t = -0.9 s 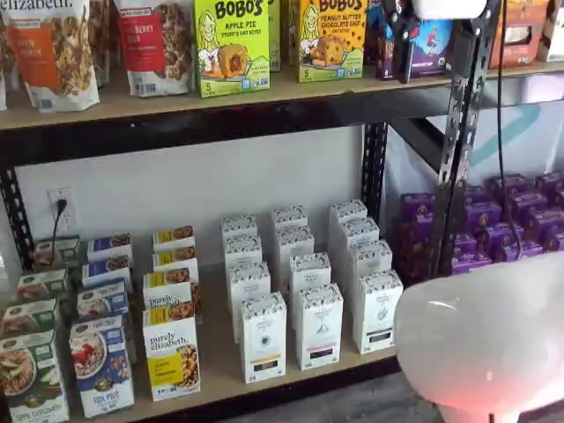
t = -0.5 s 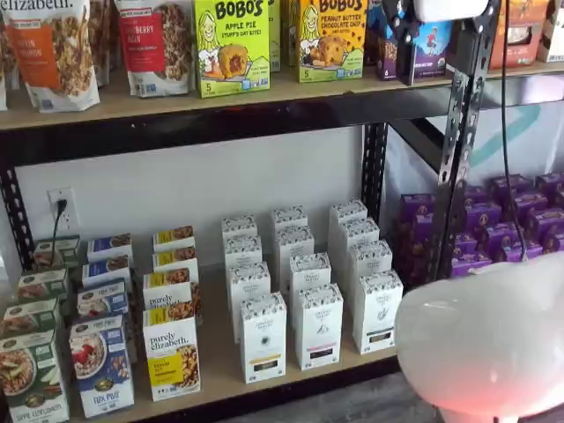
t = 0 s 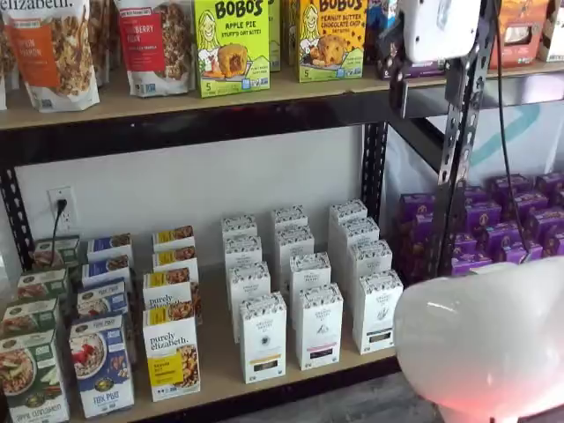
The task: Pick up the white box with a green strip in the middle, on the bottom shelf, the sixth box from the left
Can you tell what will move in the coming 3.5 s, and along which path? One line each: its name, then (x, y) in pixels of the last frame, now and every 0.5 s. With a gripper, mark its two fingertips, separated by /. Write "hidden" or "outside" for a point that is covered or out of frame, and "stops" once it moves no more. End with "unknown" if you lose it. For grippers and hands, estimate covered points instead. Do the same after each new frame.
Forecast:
black two-finger gripper: (399, 116)/(455, 107) (389, 200)/(438, 191) (386, 254)/(432, 244) (382, 287)/(423, 278) (373, 298)/(411, 289) (372, 303)/(409, 294) (376, 300)/(411, 291) (376, 293)/(411, 285)

